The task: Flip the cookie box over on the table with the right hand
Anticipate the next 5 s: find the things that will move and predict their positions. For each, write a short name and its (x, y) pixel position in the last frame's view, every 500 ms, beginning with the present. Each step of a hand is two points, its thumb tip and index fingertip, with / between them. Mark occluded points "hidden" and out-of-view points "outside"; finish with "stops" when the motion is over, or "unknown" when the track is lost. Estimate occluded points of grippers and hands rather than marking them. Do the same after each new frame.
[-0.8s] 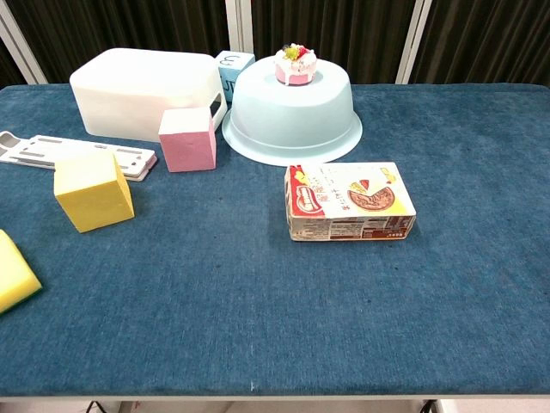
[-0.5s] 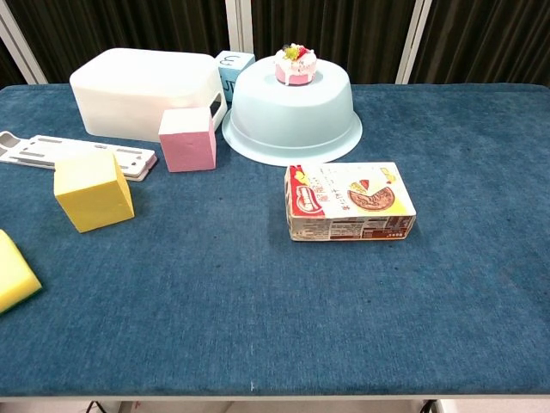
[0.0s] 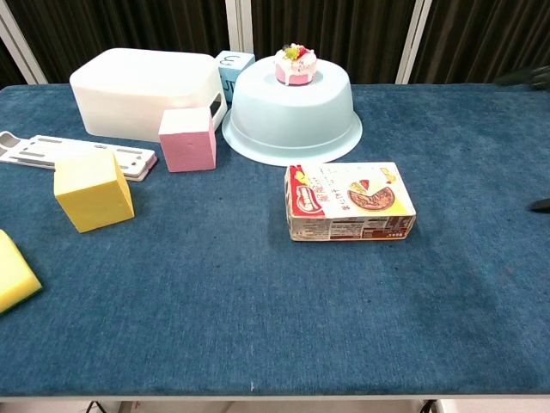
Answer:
cookie box: (349, 202) (349, 202) (349, 202) (349, 194) (357, 155) (385, 145) (388, 168) (411, 168) stops
right robot hand: (529, 206)/(496, 81) (377, 224)/(352, 122) (313, 233)/(293, 147) (308, 219)/(297, 145) (321, 163)/(324, 90) (374, 132)/(381, 74) (385, 162)/(389, 96) (430, 172)/(426, 78) (456, 164)/(438, 51) (447, 167)/(415, 61) (422, 176)/(385, 81)

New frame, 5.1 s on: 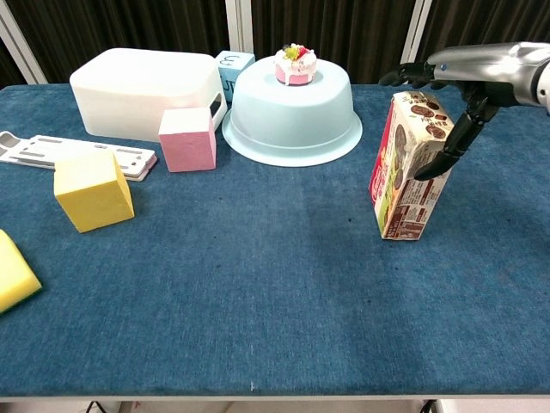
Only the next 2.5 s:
cookie box: (412, 167) (395, 151) (376, 133) (367, 167) (370, 191) (374, 198)
right robot hand: (417, 177)/(380, 83) (394, 151)/(374, 89) (387, 127)/(376, 65) (387, 172)/(383, 97) (436, 195)/(424, 107) outside

